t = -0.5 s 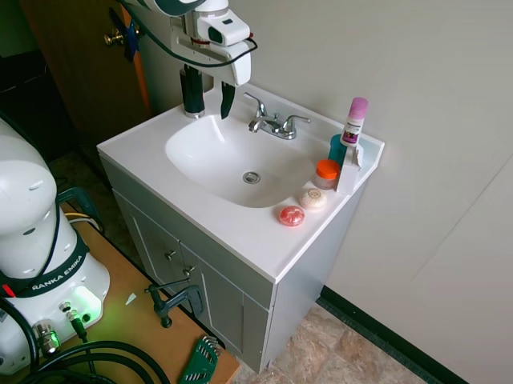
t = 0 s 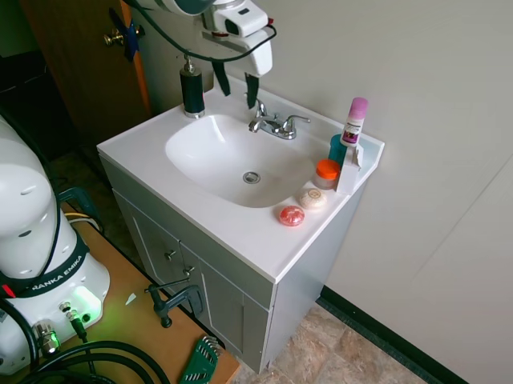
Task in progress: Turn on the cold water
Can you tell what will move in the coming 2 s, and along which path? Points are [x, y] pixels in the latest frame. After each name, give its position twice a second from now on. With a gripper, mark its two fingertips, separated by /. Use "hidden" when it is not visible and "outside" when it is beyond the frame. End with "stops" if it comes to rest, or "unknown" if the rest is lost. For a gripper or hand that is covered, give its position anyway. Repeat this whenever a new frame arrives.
gripper: [263, 100]/[240, 89] [319, 97]/[298, 91] [324, 113]/[303, 107] [320, 131]/[301, 123] [286, 129]/[266, 118]

